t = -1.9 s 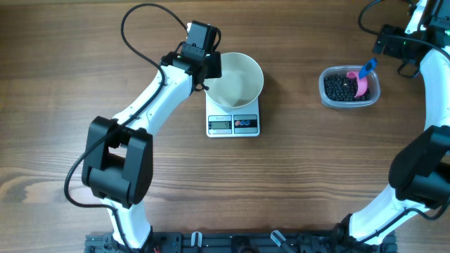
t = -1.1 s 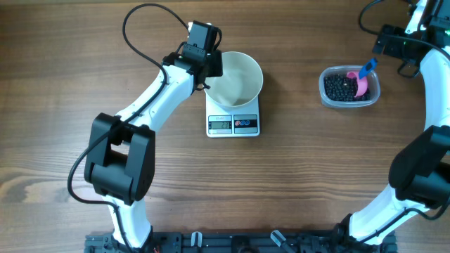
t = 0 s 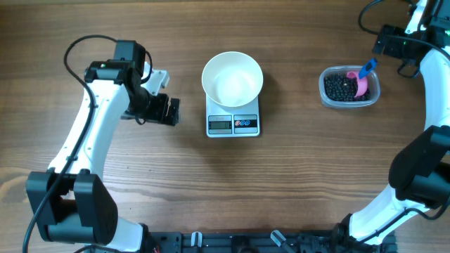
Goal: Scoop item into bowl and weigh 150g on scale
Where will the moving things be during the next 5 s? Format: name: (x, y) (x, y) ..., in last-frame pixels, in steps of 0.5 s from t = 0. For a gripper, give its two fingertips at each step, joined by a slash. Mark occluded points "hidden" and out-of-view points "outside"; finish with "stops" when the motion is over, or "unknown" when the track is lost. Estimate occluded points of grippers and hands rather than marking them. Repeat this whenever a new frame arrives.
robot's left gripper: (145, 115)/(178, 120) (172, 109)/(174, 141) (181, 110)/(177, 144) (195, 100)/(194, 133) (199, 98)/(198, 132) stops

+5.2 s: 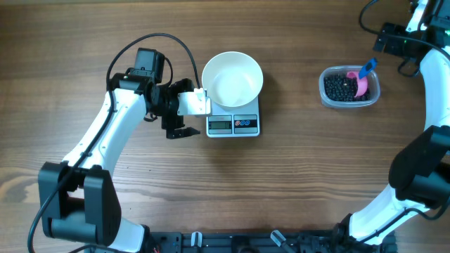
pink scoop with blue handle: (362, 79) (362, 79) (362, 79) (362, 79) (362, 79) (362, 79) (362, 79) (361, 80) (356, 82) (353, 82) (352, 81)
robot's right gripper: (380, 39)/(417, 48) (364, 41)/(402, 47) (345, 67)/(379, 67) (359, 60)/(396, 54) (358, 68)/(381, 65) (361, 63)/(377, 61) (359, 67)/(371, 67) (361, 72)/(365, 72) (359, 74)/(360, 74) (358, 73)/(359, 73) (351, 71)/(352, 72)

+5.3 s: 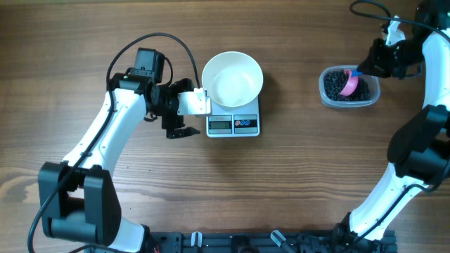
pink scoop with blue handle: (352, 81) (361, 81) (362, 83) (360, 74) (360, 57) (292, 46) (247, 52) (248, 50) (249, 49) (247, 39) (250, 30)
robot's right gripper: (358, 70)/(359, 70) (370, 74)/(370, 74) (384, 77)/(384, 78) (382, 75)/(382, 75) (384, 57)/(384, 58) (313, 41)/(313, 42) (266, 43)/(266, 44) (263, 38)/(263, 38) (262, 41)/(262, 41) (262, 33)/(262, 33) (265, 27)/(266, 26)

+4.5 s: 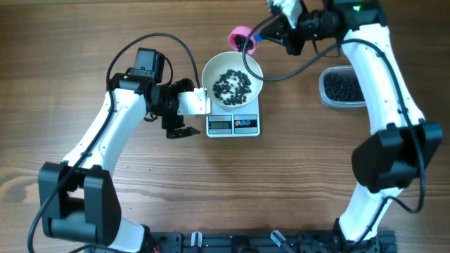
pink scoop with blue handle: (247, 39) (250, 30) (248, 30) (246, 31) (247, 31) (278, 19) (342, 65) (366, 81) (360, 83) (355, 84) (351, 85)
robot's right gripper: (262, 33)/(262, 33) (265, 27)/(266, 26) (263, 27)/(264, 27) (262, 29)/(262, 28) (263, 28)/(263, 27) (299, 14)/(299, 14) (355, 55)/(356, 55) (375, 68)/(376, 68) (361, 70)/(362, 70) (352, 75)/(353, 75) (347, 74)/(347, 74)

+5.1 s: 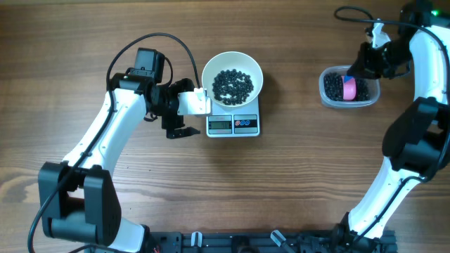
robot's right gripper: (348, 74)/(349, 74) (355, 74)/(356, 74) (355, 75)/(358, 76) (357, 77)/(361, 79) (360, 72)/(369, 75) (350, 72)/(359, 75) (357, 78)/(365, 80) (358, 80)/(364, 81) (361, 79)/(361, 79) (363, 80)/(364, 80) (349, 81)/(349, 81)

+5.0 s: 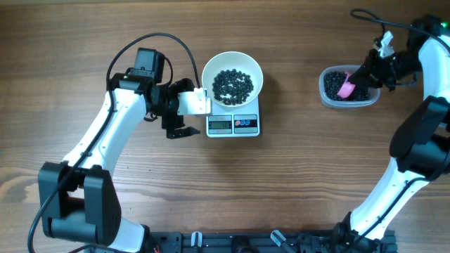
pink scoop with blue handle: (349, 84) (353, 84) (354, 85) (358, 83) (357, 85) (363, 78) (369, 71) (339, 64) (290, 61) (253, 64) (247, 61)
robot's right gripper: (349, 81)/(349, 81) (358, 81)/(359, 81) (362, 87)/(362, 87) (372, 86)/(372, 86) (370, 90)/(370, 90) (382, 89)/(382, 89) (385, 80)/(385, 80) (364, 71)/(364, 71) (305, 65)/(305, 65) (266, 68)/(266, 68) (264, 61)/(264, 61)

